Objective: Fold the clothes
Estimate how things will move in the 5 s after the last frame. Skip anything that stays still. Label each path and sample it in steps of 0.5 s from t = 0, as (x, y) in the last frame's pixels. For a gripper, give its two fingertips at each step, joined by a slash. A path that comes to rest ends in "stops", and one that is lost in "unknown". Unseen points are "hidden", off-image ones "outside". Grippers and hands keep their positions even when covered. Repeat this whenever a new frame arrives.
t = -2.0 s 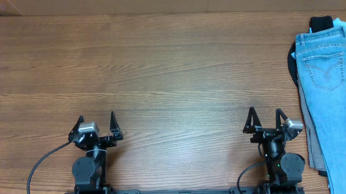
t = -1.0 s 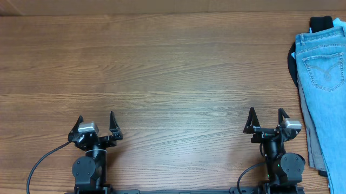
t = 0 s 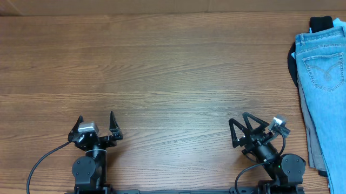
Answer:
robot's right gripper: (231, 119)/(245, 113) (246, 103)/(271, 94) (291, 41)/(320, 51) (297, 41)/(325, 44) (296, 50)/(318, 50) (296, 52)/(317, 52) (304, 52)/(310, 53) (309, 50)/(310, 50) (316, 46)/(317, 47) (337, 5)/(338, 5) (165, 19)/(166, 19)

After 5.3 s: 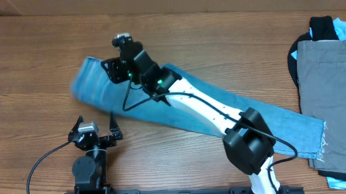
blue denim jeans: (187, 106) (188, 106) (189, 106) (189, 106) (189, 106) (189, 106) (189, 106) (189, 106) (189, 106) (177, 102) (157, 95)
robot's left gripper: (82, 117)/(111, 112) (82, 117)/(111, 112) (82, 117)/(111, 112) (82, 117)/(111, 112) (104, 111)/(130, 115) (109, 84)/(135, 89) (101, 73)/(128, 73) (95, 73)/(116, 72) (96, 84)/(112, 83) (97, 84)/(98, 83) (62, 97)/(64, 96)
robot's right gripper: (105, 63)/(115, 61) (213, 22)/(245, 29) (270, 49)/(299, 69) (285, 76)/(314, 99) (272, 87)/(299, 108) (272, 83)/(299, 104) stops

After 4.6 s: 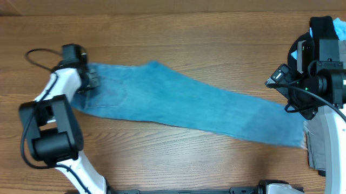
blue denim jeans: (175, 101) (153, 93) (154, 89) (156, 88) stops
robot's left gripper: (89, 86)/(89, 85) (62, 97)/(65, 95) (66, 88)/(68, 87) (59, 89)/(78, 84) (50, 76)/(78, 67) (83, 80)/(106, 68) (74, 102)/(106, 97) (92, 123)/(117, 113) (99, 127)/(121, 114) stops
robot's right gripper: (272, 83)/(299, 104) (272, 83)/(299, 104) (272, 83)/(299, 104) (272, 83)/(299, 104) (271, 83)/(297, 104) (261, 77)/(285, 99) (270, 76)/(296, 97) (282, 73)/(309, 90) (266, 81)/(292, 90) (271, 85)/(295, 95) (262, 90)/(284, 99)

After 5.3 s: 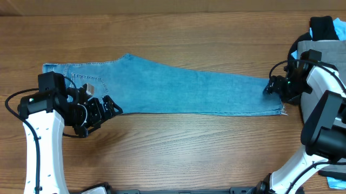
blue denim jeans: (157, 88) (159, 88) (155, 88) (144, 88) (139, 87) stops
robot's right gripper: (264, 92)/(281, 100) (272, 98)/(272, 98) (271, 84)/(271, 84) (223, 83)/(223, 83) (201, 83)/(204, 83) (211, 75)/(229, 81) (228, 88)/(228, 89) (221, 90)/(221, 90) (226, 94)/(229, 95) (227, 116)/(227, 116) (233, 80)/(256, 90)

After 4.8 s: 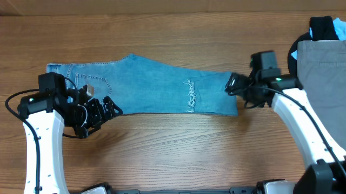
blue denim jeans: (139, 87) (139, 87) (139, 87) (157, 88) (152, 88) (156, 87) (153, 86) (151, 85) (150, 84) (146, 84) (145, 84)
robot's right gripper: (228, 85)/(249, 95) (223, 93)/(245, 99) (228, 98)/(229, 98) (250, 93)/(250, 93) (229, 91)/(230, 91) (245, 87)/(245, 87) (239, 91)/(239, 91) (227, 84)/(227, 84) (241, 78)/(241, 78) (204, 81)/(209, 82) (182, 84)/(192, 86)

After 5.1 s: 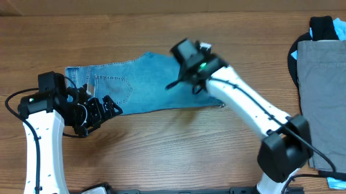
robot's right gripper: (187, 73)/(202, 76) (195, 78)/(209, 79) (177, 82)/(177, 82) (180, 78)/(192, 79) (177, 96)/(177, 96) (179, 88)/(188, 90) (171, 79)/(173, 80) (180, 79)/(188, 81) (174, 83)/(177, 84) (175, 107)/(175, 107) (186, 99)/(198, 101)

